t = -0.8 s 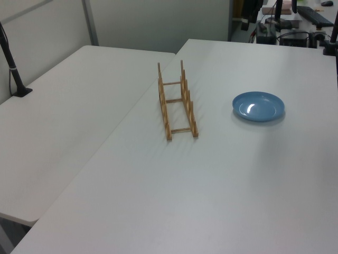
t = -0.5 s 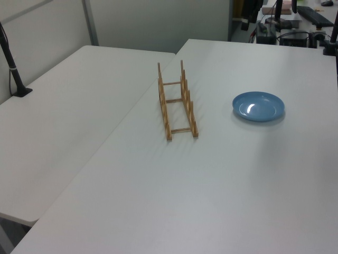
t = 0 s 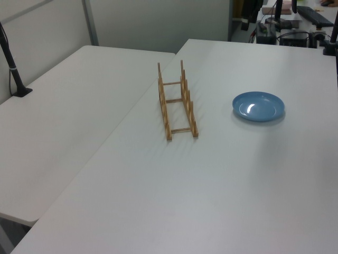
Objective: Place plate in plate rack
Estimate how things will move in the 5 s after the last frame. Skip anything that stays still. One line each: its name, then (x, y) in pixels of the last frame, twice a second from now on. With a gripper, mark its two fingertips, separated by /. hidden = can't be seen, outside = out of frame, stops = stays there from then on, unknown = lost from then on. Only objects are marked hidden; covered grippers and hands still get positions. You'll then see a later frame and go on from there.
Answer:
blue plate: (258, 106) (258, 106) (258, 106) (258, 106) (258, 106) (257, 107) (251, 107) (236, 86) (214, 42) (196, 29) (174, 41)
gripper: (251, 23)/(244, 30) (254, 25)/(251, 33) (269, 39)/(269, 49) (272, 65)/(270, 75) (272, 83)/(267, 93) (268, 94)/(265, 98) (263, 98)/(262, 99) (247, 79)/(246, 79) (226, 25)/(226, 25) (209, 5)/(209, 6) (190, 16)/(189, 17)

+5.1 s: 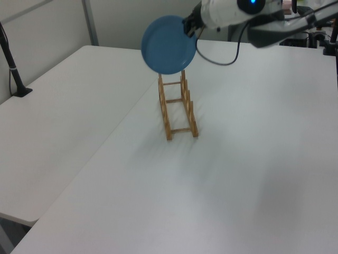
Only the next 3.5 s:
blue plate: (169, 45) (166, 61) (171, 70) (174, 78) (175, 84) stops
gripper: (186, 20)/(185, 21) (181, 38)/(180, 40) (185, 47)/(185, 49) (189, 57)/(188, 58) (193, 52)/(184, 64) (199, 36)/(182, 52) (224, 29)/(204, 35) (254, 31)/(232, 31)

